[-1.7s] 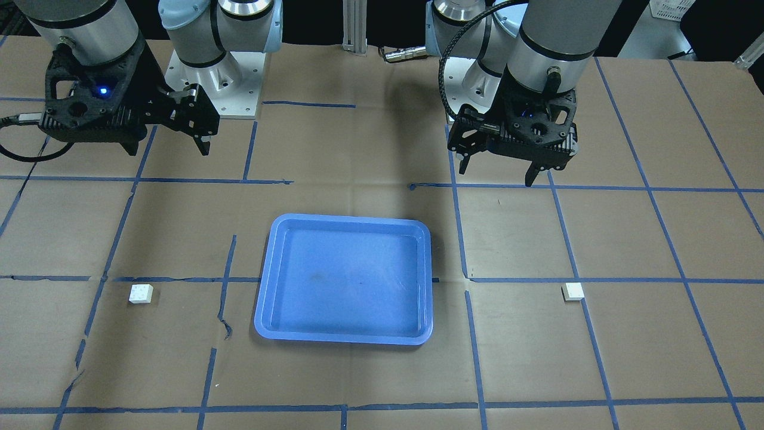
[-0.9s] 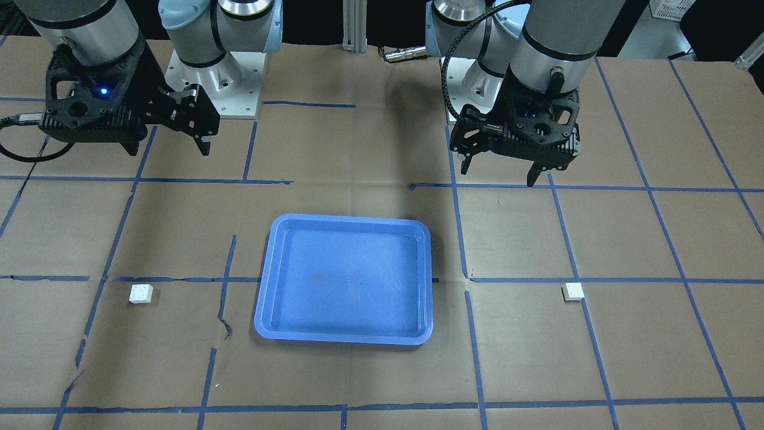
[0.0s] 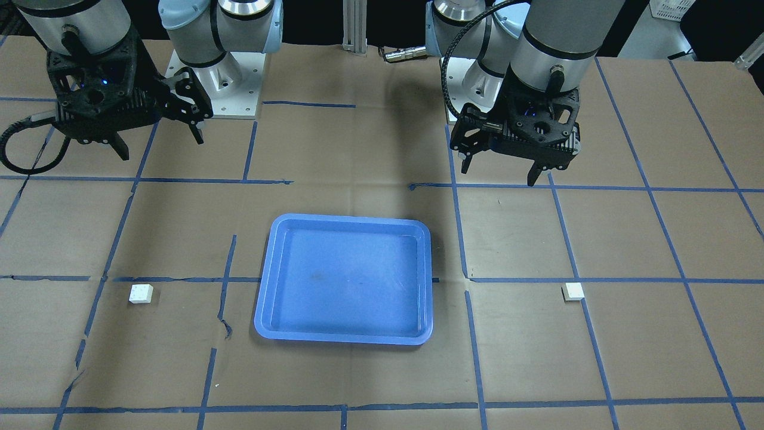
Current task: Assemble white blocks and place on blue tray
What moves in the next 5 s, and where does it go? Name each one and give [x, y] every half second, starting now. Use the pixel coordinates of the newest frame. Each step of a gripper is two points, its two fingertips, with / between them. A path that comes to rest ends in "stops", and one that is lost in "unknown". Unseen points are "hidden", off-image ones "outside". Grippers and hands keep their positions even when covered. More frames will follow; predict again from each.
robot's left gripper: [526, 182]/[466, 171] [526, 183]/[467, 171] [527, 190]/[469, 173] [553, 227]/[498, 202] [595, 264]/[546, 229] [609, 307]/[575, 264] [598, 321]/[578, 276] [585, 317]/[571, 275] [578, 311]/[568, 270] [573, 305]/[565, 268] [572, 299]/[567, 278]
robot's right gripper: [198, 141]/[130, 155] [147, 140]/[87, 177] [74, 155]/[35, 207] [35, 177]/[16, 232] [59, 215]/[47, 266] [100, 240]/[88, 286] [131, 255]/[120, 298] [131, 269]/[118, 311] [136, 272]/[123, 314] [141, 273]/[129, 314] [144, 273]/[133, 314]

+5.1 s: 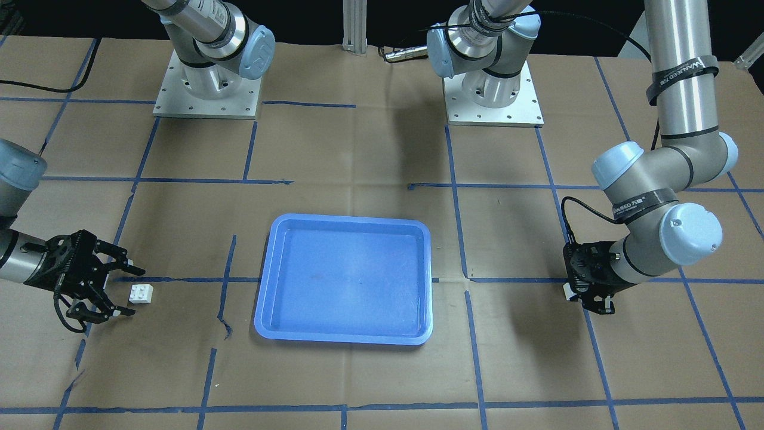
small white block: [141, 294] [138, 290] [135, 287] [132, 283] [141, 274] [151, 264] [176, 258] [205, 254] [234, 252] [259, 252] [275, 258]
small white block: [573, 291] [534, 292] [494, 292] [455, 293] hidden hidden hidden hidden [351, 272] stops
robot's left gripper: [572, 298]/[569, 282] [577, 303]/[573, 287] [532, 311]/[530, 294] [457, 302]/[456, 285] [383, 282]/[384, 265] [357, 278]/[358, 262] [348, 283]/[349, 267] [348, 289]/[349, 256] [370, 273]/[368, 233] [428, 238]/[412, 196] [466, 211]/[431, 172]
robot's right gripper: [144, 273]/[133, 314] [146, 284]/[140, 306] [141, 287]/[137, 304] [135, 278]/[130, 296] [137, 258]/[131, 277] [152, 256]/[148, 274] [176, 254]/[173, 271] [207, 245]/[207, 261] [235, 246]/[235, 262] [263, 247]/[263, 263] [297, 249]/[298, 265]

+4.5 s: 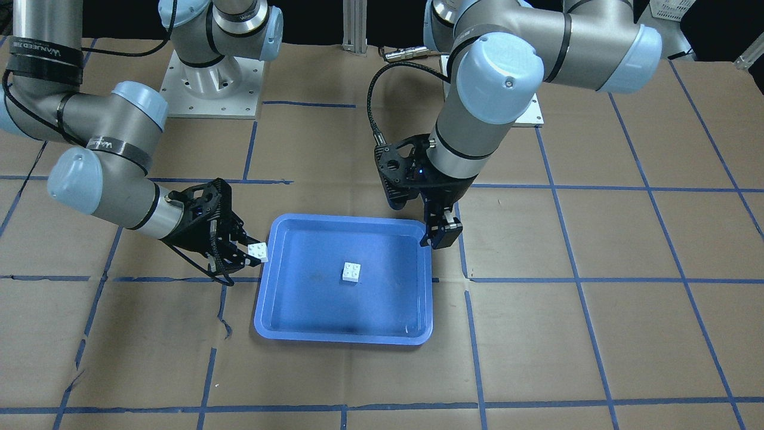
small white block: [258, 252] [274, 257] [290, 262] [306, 266] [321, 266] [326, 267] [332, 269] stops
robot's left gripper: [425, 241]/[410, 199] [464, 212]/[430, 172] [486, 201]/[433, 173] [516, 190]/[457, 174] [525, 185]/[467, 170] [540, 169]/[481, 157] [555, 166]/[494, 160] [556, 168]/[495, 163] stops
robot's right gripper: [260, 247]/[260, 263] [296, 249]/[296, 264] [303, 258]/[303, 273] [306, 261]/[305, 276] [325, 258]/[323, 274] [334, 260]/[332, 275] stops

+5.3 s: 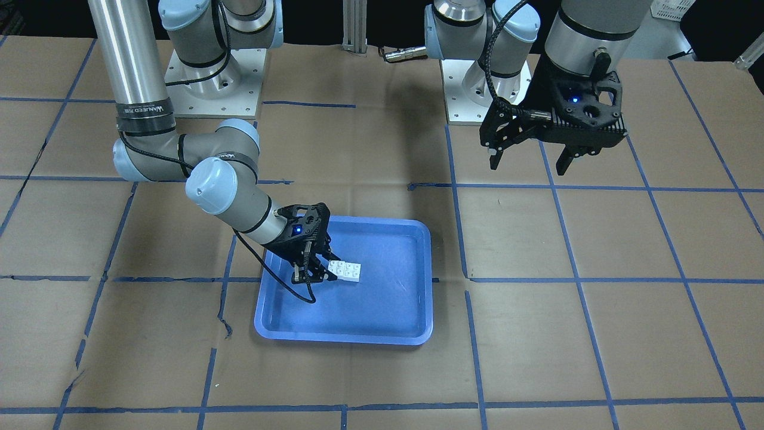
robot's right gripper: [339, 263]/[336, 277] [339, 263]/[336, 277] [339, 262]/[336, 277] [339, 262]/[337, 277] [339, 261]/[336, 278] [342, 257]/[337, 280] [337, 254]/[329, 293] [326, 256]/[316, 299] [310, 244]/[298, 288] [286, 222]/[265, 268] [260, 207]/[216, 243]

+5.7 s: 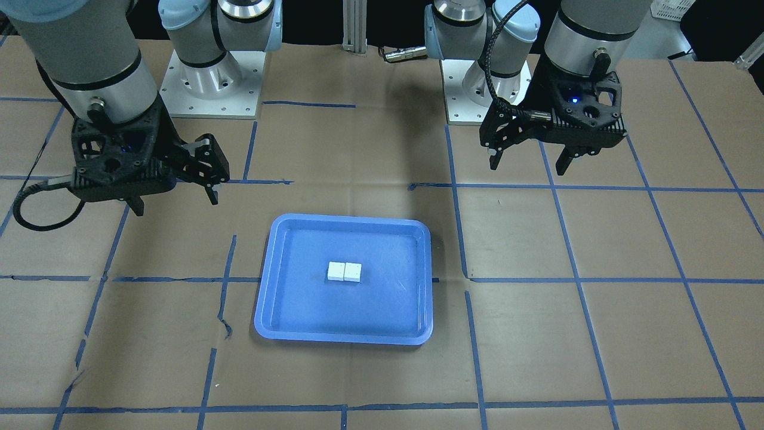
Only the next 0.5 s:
robot's right gripper: [214, 199]/[147, 210] [196, 178]/[128, 179]

